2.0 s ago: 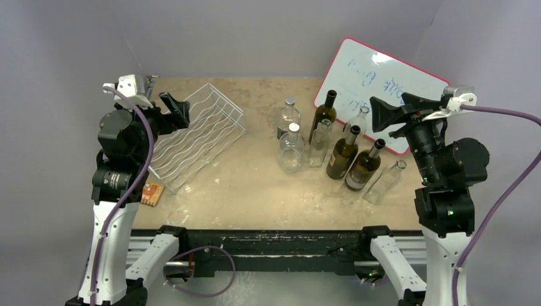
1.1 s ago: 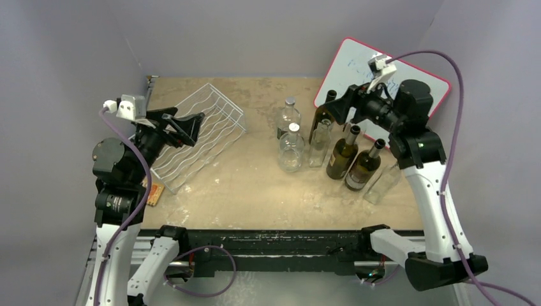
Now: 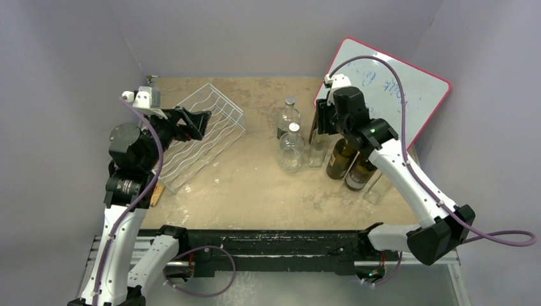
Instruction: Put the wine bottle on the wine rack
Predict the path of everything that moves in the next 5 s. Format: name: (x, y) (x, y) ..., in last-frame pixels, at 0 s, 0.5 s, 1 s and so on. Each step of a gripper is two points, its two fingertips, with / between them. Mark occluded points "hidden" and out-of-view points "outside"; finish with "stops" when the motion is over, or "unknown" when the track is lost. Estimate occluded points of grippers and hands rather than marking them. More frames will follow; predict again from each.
clear glass bottle: (320, 145) (320, 145) (319, 152) (312, 160) (305, 167) (289, 164) (282, 161) (278, 160) (267, 160) (258, 161) (254, 161)
robot's left gripper: (185, 108)/(209, 111) (188, 108)/(211, 110) (212, 113)/(232, 118) (226, 118)/(244, 124) (250, 129)/(265, 138) (274, 153)/(287, 169) (279, 159)/(290, 177) (274, 158)/(282, 172) (252, 150)/(255, 166) (250, 150)/(250, 165) (249, 150)/(249, 165)
robot's right gripper: (318, 122)/(330, 119) (319, 125)/(327, 123) (321, 132)/(328, 129) (317, 141)/(324, 138) (310, 147)/(316, 142) (297, 140)/(303, 135) (293, 138)/(298, 134) (292, 139)/(303, 132) (284, 140)/(295, 128) (271, 158)/(280, 144) (261, 176)/(268, 163)

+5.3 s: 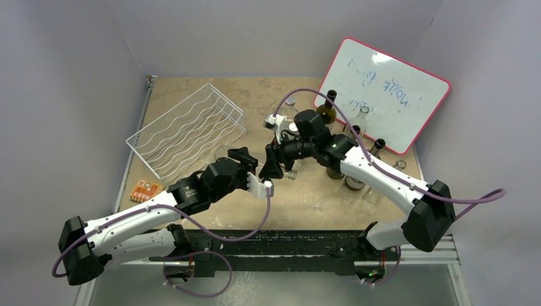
clear glass bottle: (252, 161) (250, 161) (250, 158) (252, 156) (250, 156) (248, 158) (244, 158) (237, 154) (227, 147) (220, 137) (220, 131)
robot's left gripper: (247, 150)/(247, 165) (243, 149)/(244, 166) (236, 141)/(242, 166) (214, 130)/(233, 154) (175, 115)/(208, 121) (174, 117)/(208, 120) (173, 119)/(209, 122) (170, 117)/(206, 120) (174, 116)/(210, 119) (176, 115)/(212, 119) (179, 115)/(215, 120)
robot's right gripper: (259, 176)/(264, 166) (256, 177)/(262, 166) (260, 166)/(269, 156) (258, 168)/(267, 159) (253, 170)/(263, 162) (251, 174)/(261, 166) (249, 174)/(260, 166) (244, 168)/(255, 160) (233, 156)/(244, 148) (227, 147)/(238, 138) (226, 140)/(237, 131)

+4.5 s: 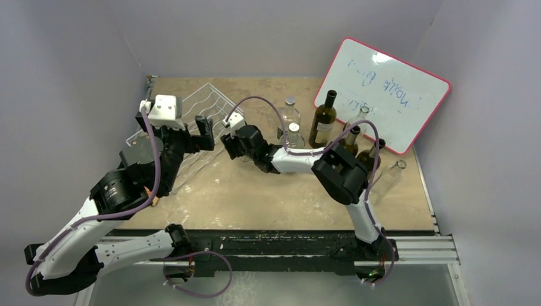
clear glass bottle: (220, 137) (220, 131) (222, 125) stops
dark wine bottle with brown label: (342, 156) (342, 156) (342, 156) (342, 156) (342, 156) (342, 156) (342, 156) (342, 156) (341, 156) (339, 156) (323, 162)
robot's left gripper: (176, 115)/(212, 119) (180, 115)/(215, 120) (182, 115)/(217, 120) (182, 116)/(217, 121) (181, 116)/(216, 121) (178, 115)/(214, 120) (184, 127)/(216, 133) (209, 135)/(238, 143) (215, 134)/(244, 142) (220, 132)/(249, 140) (232, 140)/(259, 150)
robot's right gripper: (226, 146)/(237, 137) (227, 141)/(237, 131) (227, 139)/(236, 129) (225, 138)/(236, 128) (225, 134)/(239, 121) (227, 124)/(242, 111) (257, 101)/(279, 94) (339, 103)/(361, 108) (346, 126)/(362, 130) (343, 128)/(351, 129) (321, 134)/(329, 132)

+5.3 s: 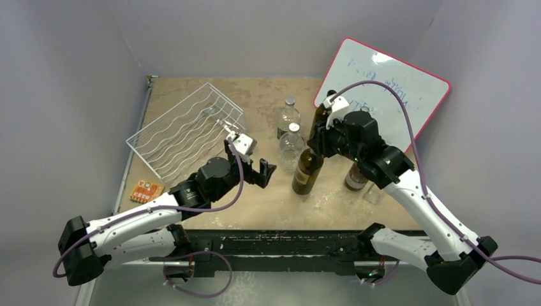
dark wine bottle with brown label: (309, 167) (292, 173) (281, 175) (280, 172) (276, 164) (263, 153) (247, 162) (244, 168) stops
robot's left gripper: (252, 151)/(275, 165) (273, 167)/(289, 184) (274, 167)/(289, 185) (274, 171)/(287, 191) (275, 160)/(286, 179) (247, 142)/(256, 164) (236, 148)/(240, 168) (236, 152)/(237, 172) stops
robot's right gripper: (308, 141)/(315, 138) (290, 143)/(296, 140) (282, 145)/(286, 140) (279, 148)/(283, 144) (284, 150)/(291, 133) (289, 136)/(301, 120) (279, 147)/(290, 134) (274, 171)/(281, 161) (270, 184)/(278, 173) (266, 186)/(269, 180) (267, 186)/(270, 180)

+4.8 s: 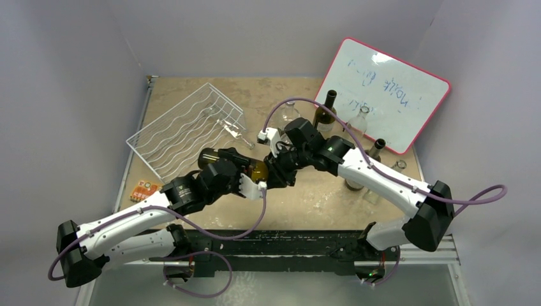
dark wine bottle with brown label: (240, 167) (243, 163) (248, 156) (242, 154) (230, 153) (217, 151) (212, 139) (207, 137) stops
robot's left gripper: (235, 150)/(233, 170) (235, 147)/(236, 173) (217, 131)/(233, 158) (174, 117)/(207, 133) (192, 120)/(224, 133) (183, 117)/(217, 127) (173, 117)/(208, 124) (168, 120)/(203, 125) (169, 122)/(204, 127) (165, 122)/(200, 129) (172, 124)/(206, 135)
robot's right gripper: (266, 186)/(269, 181) (268, 183)/(272, 178) (269, 175)/(274, 170) (265, 182)/(270, 178) (251, 183)/(257, 180) (232, 171)/(237, 168) (224, 161)/(229, 157) (219, 159)/(224, 156) (213, 158)/(225, 149) (215, 148)/(229, 138) (248, 113)/(267, 108)

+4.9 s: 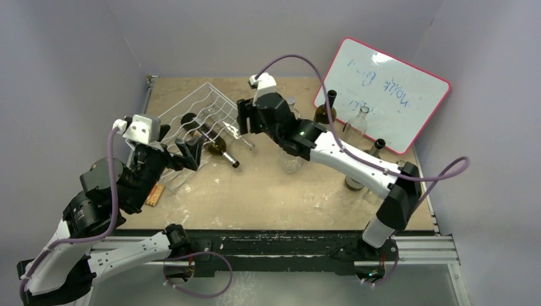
dark wine bottle with white label: (323, 123) (323, 123) (323, 123) (323, 123) (328, 127) (320, 146) (311, 166) (303, 171) (295, 172) (286, 173) (277, 172)
robot's left gripper: (171, 124)/(205, 135) (180, 126)/(213, 135) (211, 129)/(241, 136) (219, 130)/(248, 135) (231, 134)/(259, 142) (255, 137)/(279, 153) (275, 156)/(293, 174) (283, 165)/(299, 183) (281, 164)/(297, 182) (282, 168)/(295, 186) (273, 167)/(283, 186)
robot's right gripper: (239, 118)/(257, 112) (311, 88)/(330, 91) (328, 89)/(346, 92) (326, 96)/(336, 96) (330, 99)/(338, 99) (334, 115)/(342, 114) (322, 136)/(329, 134) (307, 137)/(312, 135) (301, 137)/(306, 135) (298, 141)/(302, 138) (296, 144)/(304, 136)

